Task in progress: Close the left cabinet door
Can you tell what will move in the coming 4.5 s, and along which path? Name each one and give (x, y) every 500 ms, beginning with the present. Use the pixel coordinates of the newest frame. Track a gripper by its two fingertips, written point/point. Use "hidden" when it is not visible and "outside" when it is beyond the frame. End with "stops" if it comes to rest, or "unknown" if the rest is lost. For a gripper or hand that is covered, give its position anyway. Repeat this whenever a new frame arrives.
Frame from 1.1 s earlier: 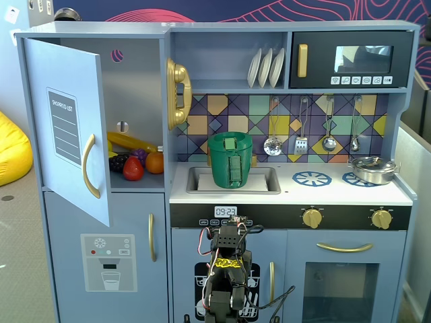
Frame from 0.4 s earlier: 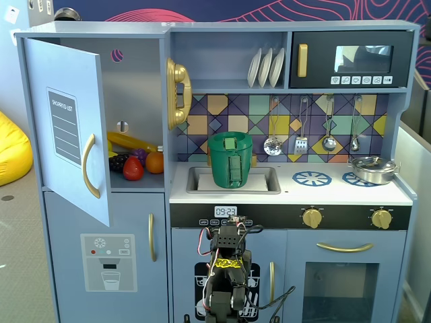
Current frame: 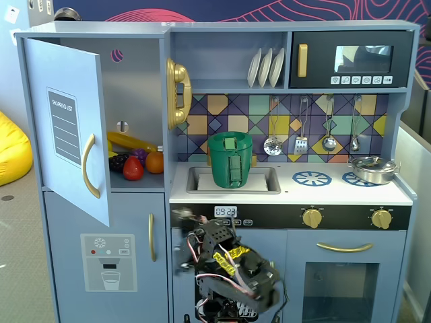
blue cabinet door with shopping list: (68, 125) (68, 125) (70, 125) (74, 124) (85, 120) (94, 117) (96, 115) stops
black robot gripper: (177, 259)/(176, 271) (95, 253)/(94, 263) (72, 236)/(70, 246) (63, 215)/(60, 225) (87, 190)/(83, 199) (116, 177)/(110, 185) (132, 175)/(125, 182) (159, 192)/(154, 200) (193, 222)/(191, 231) (228, 253)/(228, 262)

